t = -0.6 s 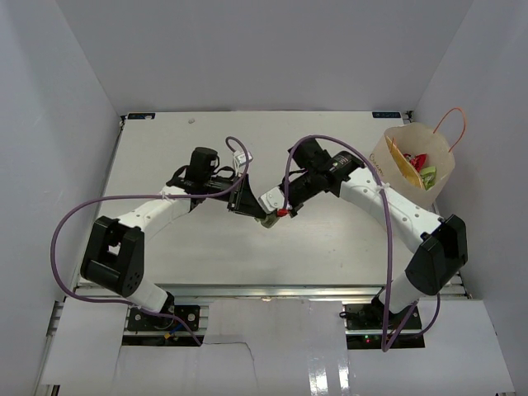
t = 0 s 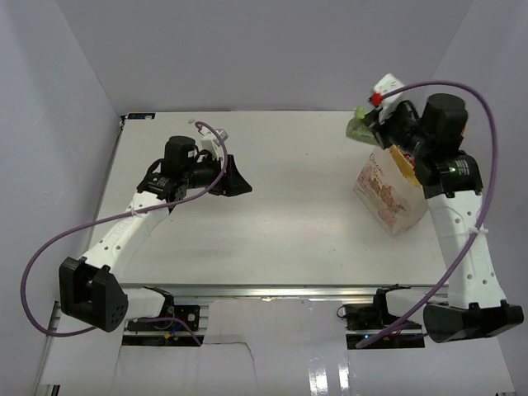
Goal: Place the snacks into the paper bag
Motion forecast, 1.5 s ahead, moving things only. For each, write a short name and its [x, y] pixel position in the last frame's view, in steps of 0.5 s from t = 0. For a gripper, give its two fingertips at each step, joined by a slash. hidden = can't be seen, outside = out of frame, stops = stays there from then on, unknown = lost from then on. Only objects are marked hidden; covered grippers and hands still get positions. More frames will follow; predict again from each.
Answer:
green snack packet: [361, 129] [418, 136] [419, 167] [417, 167]
robot's left gripper: [238, 185]/[251, 188] [209, 183]/[233, 185] [206, 187]/[230, 189] [203, 177]/[228, 178]
robot's right gripper: [364, 119]/[367, 116] [433, 123]/[436, 123] [406, 138]/[441, 132] [343, 115]/[372, 97]

